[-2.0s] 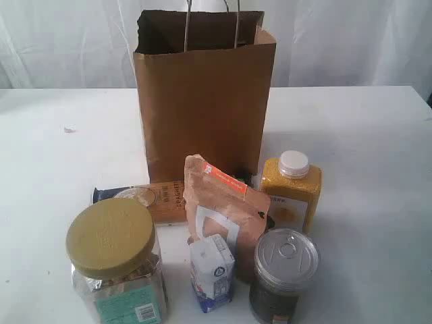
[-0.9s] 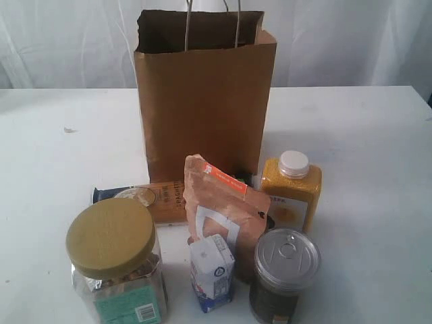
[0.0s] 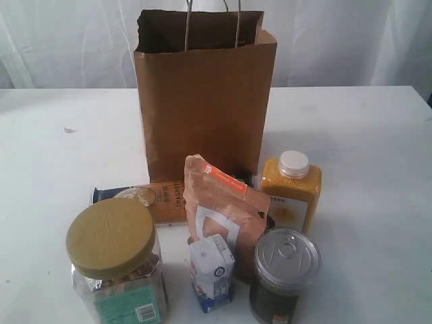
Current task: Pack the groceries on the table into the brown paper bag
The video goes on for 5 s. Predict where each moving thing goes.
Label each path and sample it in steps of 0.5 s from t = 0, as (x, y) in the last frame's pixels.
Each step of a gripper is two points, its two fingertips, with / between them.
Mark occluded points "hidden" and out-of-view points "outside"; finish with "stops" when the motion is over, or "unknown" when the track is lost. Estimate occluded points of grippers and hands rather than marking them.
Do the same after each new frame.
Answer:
robot's right gripper: outside outside outside (359, 257)/(361, 256) (324, 261)/(370, 242) (302, 235)/(346, 209) (283, 251)/(320, 211) (248, 204)/(289, 169) (246, 219)/(292, 180) (251, 265)/(292, 215) (257, 289)/(295, 238)

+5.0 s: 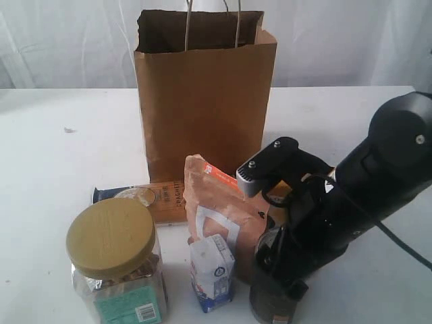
dark can with silver pull-tab lid: (282, 278) (281, 280) (295, 277) (317, 216) hidden hidden hidden hidden hidden (230, 14) (230, 37)
robot's right gripper: (257, 287)/(294, 236) (268, 299)/(298, 255) (291, 294)/(318, 247) (316, 253)/(360, 213) outside outside outside outside outside outside (203, 7)/(249, 2)

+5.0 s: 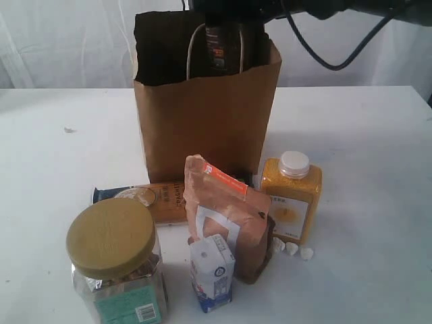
dark can with silver pull-tab lid: (229, 39) (229, 40) (227, 54) (225, 54) hidden hidden hidden hidden hidden hidden hidden
robot's right gripper: (203, 8)/(249, 3) (202, 9)/(249, 3) (202, 27)/(246, 21) (202, 27)/(246, 21) (202, 29)/(248, 23) (201, 35)/(255, 26) outside outside (318, 121)/(365, 70) (279, 186)/(304, 130) (272, 206)/(297, 157)

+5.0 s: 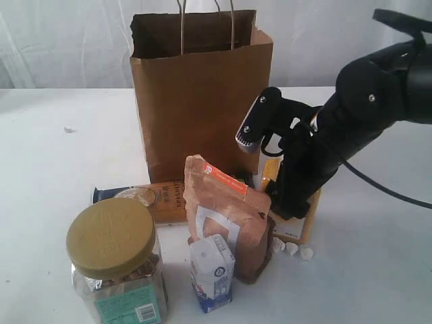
yellow grain bottle with white cap: (290, 198) (290, 198) (288, 198) (293, 197) (321, 182) (350, 167) (353, 100) (341, 1) hidden hidden (226, 13)
robot's right gripper: (272, 206)/(297, 157) (265, 203)/(291, 162) (269, 201)/(293, 168) (277, 210)/(300, 180) (287, 197)/(309, 171) (326, 142)/(361, 117) (357, 128)/(403, 108) outside outside outside outside

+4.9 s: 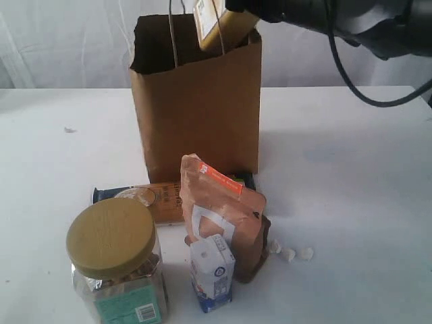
yellow grain bottle with white cap: (227, 12) (218, 17) (212, 28) (212, 29) (208, 43) hidden hidden hidden hidden hidden hidden
robot's right gripper: outside outside outside/(235, 3) outside/(235, 3) (195, 14)/(230, 17) outside outside/(236, 1) outside (420, 89)/(420, 89) (349, 195)/(349, 195) (302, 224)/(321, 216)

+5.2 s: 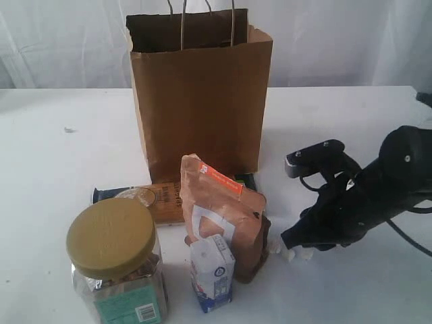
robot's right gripper: (301, 241)/(320, 233) (299, 250)/(314, 246) (307, 242)/(308, 242) (320, 195)/(320, 195) outside outside outside (223, 6)/(234, 8) (370, 61)/(370, 61) (280, 206)/(293, 198) (256, 219)/(273, 214)

